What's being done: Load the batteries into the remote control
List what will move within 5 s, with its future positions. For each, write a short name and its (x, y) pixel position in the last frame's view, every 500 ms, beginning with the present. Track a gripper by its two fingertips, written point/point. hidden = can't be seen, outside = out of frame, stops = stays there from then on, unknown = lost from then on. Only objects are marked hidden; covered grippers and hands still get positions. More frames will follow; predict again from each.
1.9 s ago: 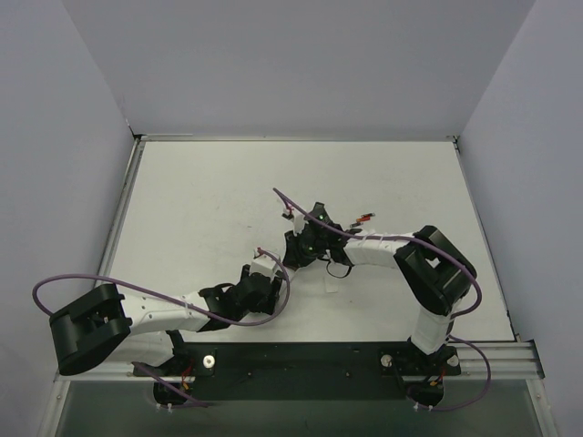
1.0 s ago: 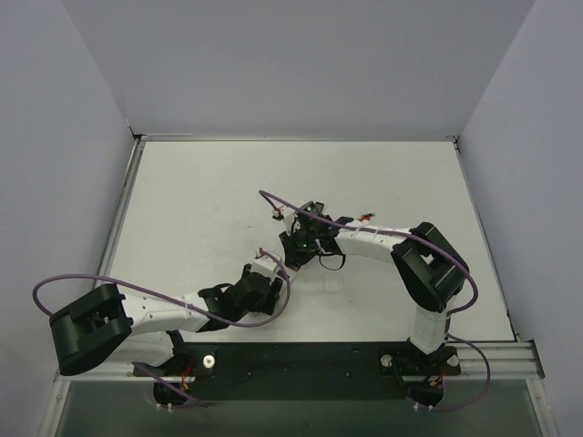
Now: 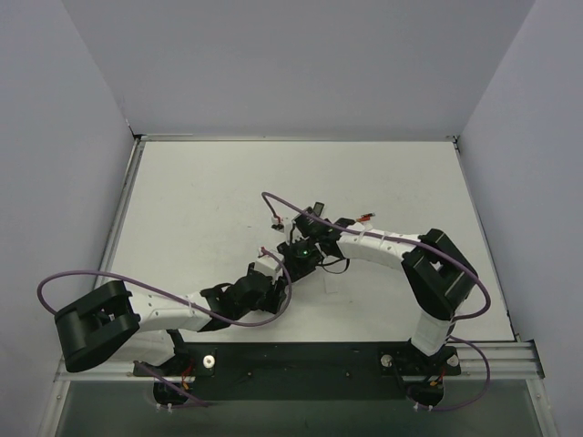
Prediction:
robot's right gripper: (285, 283)/(287, 282) (296, 267)/(299, 265) (297, 262)/(299, 260) (296, 259)/(298, 257) (298, 260)/(299, 260) (296, 259)/(297, 258) (297, 261)/(297, 261) (298, 259)/(299, 258) (299, 262)/(300, 261) (299, 264)/(300, 264) (301, 267)/(301, 266)

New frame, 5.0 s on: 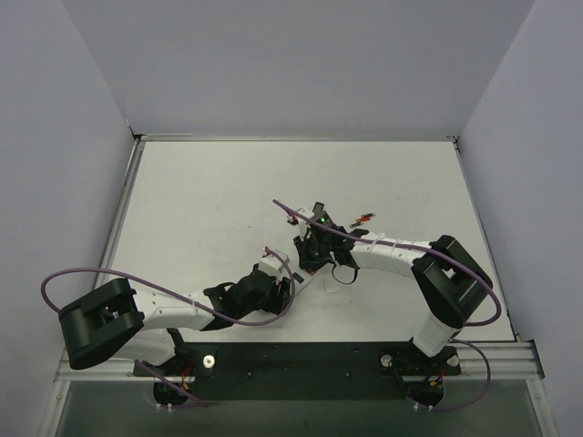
red-orange battery: (310, 269) (310, 270) (309, 272) (309, 273) (309, 274) (308, 276) (306, 279) (327, 290) stops
robot's left gripper: (275, 289)/(291, 298) (275, 290)/(291, 298) (274, 290)/(291, 299) (274, 291)/(291, 300) (274, 292)/(290, 301) (273, 293)/(290, 302) (273, 293)/(290, 302) (271, 291)/(288, 299) (269, 290)/(286, 298) (262, 290)/(283, 302) (249, 289)/(274, 293)
robot's right gripper: (301, 267)/(301, 266) (300, 267)/(301, 267) (299, 268)/(300, 268) (300, 271)/(300, 270) (300, 272)/(300, 272) (299, 273)/(300, 273) (298, 277)/(299, 277) (306, 283)/(306, 283) (321, 267)/(338, 259) (331, 278)/(357, 268) (324, 280)/(344, 272)

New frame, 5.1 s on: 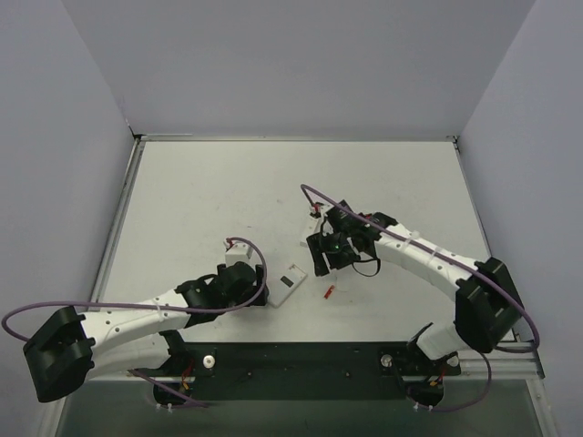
white remote with open battery compartment: (286, 285) (285, 286) (282, 289) (273, 291) (273, 291) (273, 291) (273, 291) (274, 291) (279, 290) (284, 289) (284, 289)
red-orange battery: (330, 291) (330, 291) (330, 291) (330, 291) (330, 291) (330, 292) (331, 293) (321, 290) (312, 285) (309, 285) (306, 284)
robot's left gripper: (244, 290)/(269, 291) (242, 292)/(266, 292) (241, 289)/(264, 288) (237, 290)/(260, 287) (234, 288)/(257, 285) (234, 289)/(257, 286) (234, 290)/(258, 287) (240, 296)/(262, 296) (258, 299)/(276, 301) (254, 292)/(273, 294) (250, 294)/(269, 295)
robot's right gripper: (318, 274)/(334, 267) (296, 272)/(307, 267) (294, 286)/(302, 283) (287, 302)/(295, 298) (322, 290)/(332, 287) (326, 294)/(332, 293) (325, 297)/(328, 296) (318, 296)/(319, 295) (305, 290)/(305, 290) stops

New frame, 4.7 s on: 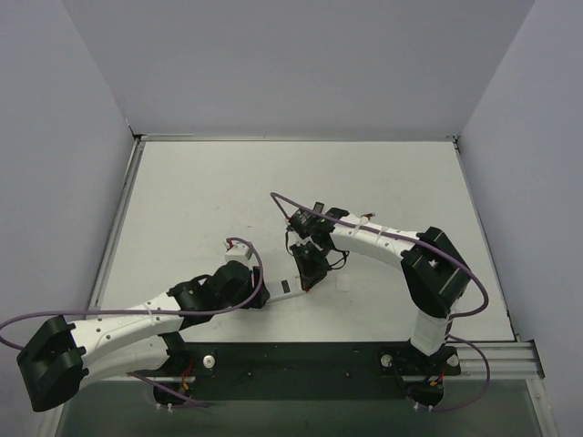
white remote with open battery compartment: (284, 289) (284, 289) (284, 289) (284, 289) (285, 289) (288, 288) (292, 288) (295, 288) stops
robot's left gripper: (250, 293)/(269, 294) (249, 294)/(268, 295) (248, 294)/(267, 295) (247, 287)/(272, 294) (256, 287)/(279, 300) (268, 296)/(290, 312) (267, 290)/(290, 307) (273, 290)/(294, 308) (276, 292)/(293, 308) stops
robot's right gripper: (304, 289)/(305, 289) (303, 287)/(305, 287) (304, 288)/(307, 288) (309, 287)/(315, 285) (309, 286)/(320, 284) (309, 283)/(319, 282) (315, 275)/(324, 274) (310, 279)/(317, 279) (310, 278)/(315, 278) (310, 277)/(312, 277) (310, 276)/(311, 276)

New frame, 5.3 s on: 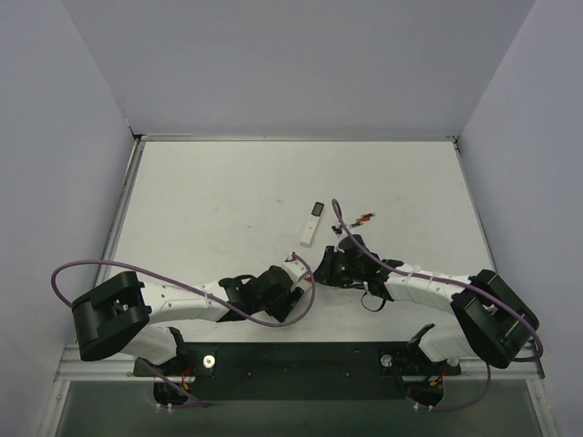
red-orange battery: (311, 279) (311, 279) (311, 279) (310, 278) (309, 277) hidden hidden hidden (315, 285) (317, 289) (319, 295)
robot's left gripper: (278, 295)/(293, 309) (279, 296)/(294, 310) (279, 297)/(295, 310) (279, 296)/(294, 310) (278, 296)/(294, 309) (275, 295)/(291, 307) (274, 295)/(290, 307) (275, 297)/(291, 309) (283, 300)/(297, 314) (279, 297)/(296, 313) (256, 289)/(281, 303)
robot's right gripper: (313, 278)/(313, 278) (311, 279)/(312, 279) (313, 279)/(313, 279) (309, 278)/(309, 278) (308, 278)/(308, 277) (305, 275)/(306, 275) (302, 272)/(303, 272) (302, 276)/(306, 274) (328, 241)/(346, 236) (350, 225)/(366, 226) (354, 208)/(367, 208)

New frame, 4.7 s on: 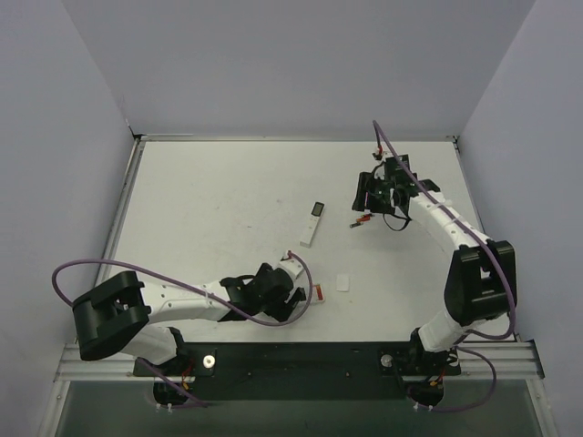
robot's left gripper: (268, 292)/(290, 309) (251, 284)/(277, 297) (227, 257)/(254, 262) (219, 260)/(246, 264) (215, 260)/(243, 264) (215, 260)/(243, 264) (225, 270)/(252, 274) stops
robot's right gripper: (355, 208)/(368, 209) (356, 211)/(368, 208) (355, 212)/(372, 211) (355, 219)/(371, 219) (356, 219)/(368, 218) (354, 219)/(364, 218) (321, 242)/(329, 235) (318, 290)/(322, 279) (314, 295)/(318, 285) (313, 298)/(317, 288) (312, 302)/(316, 290)

